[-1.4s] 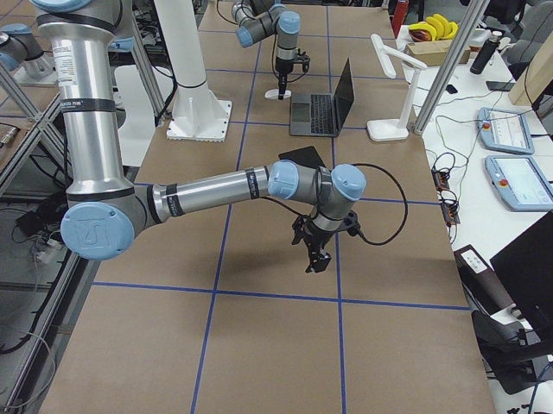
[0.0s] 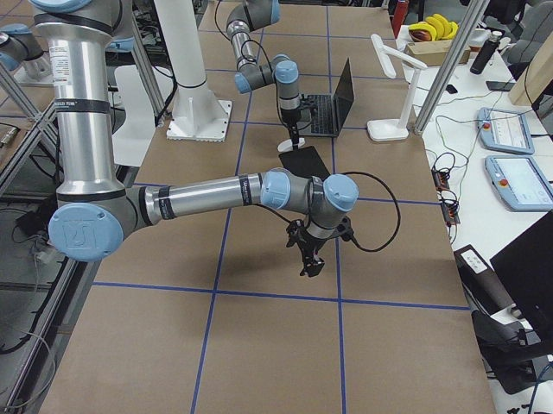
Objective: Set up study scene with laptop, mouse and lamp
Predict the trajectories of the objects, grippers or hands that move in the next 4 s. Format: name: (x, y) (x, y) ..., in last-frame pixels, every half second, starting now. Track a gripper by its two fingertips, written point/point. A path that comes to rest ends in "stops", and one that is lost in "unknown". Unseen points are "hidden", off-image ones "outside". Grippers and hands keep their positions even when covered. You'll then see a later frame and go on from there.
white computer mouse: (291, 145) (294, 150) (296, 155) (296, 156) hidden hidden hidden hidden hidden
robot's left gripper: (295, 143)/(297, 150) (298, 145)/(300, 152) (298, 138)/(301, 149) (292, 101)/(293, 112) (294, 59)/(293, 70) (305, 35)/(302, 47) (321, 13)/(317, 24) outside/(325, 9) outside
robot's right gripper: (290, 247)/(302, 273) (290, 246)/(303, 272) (294, 244)/(306, 270) (307, 234)/(316, 260) (323, 223)/(331, 248) (330, 220)/(337, 245) stops

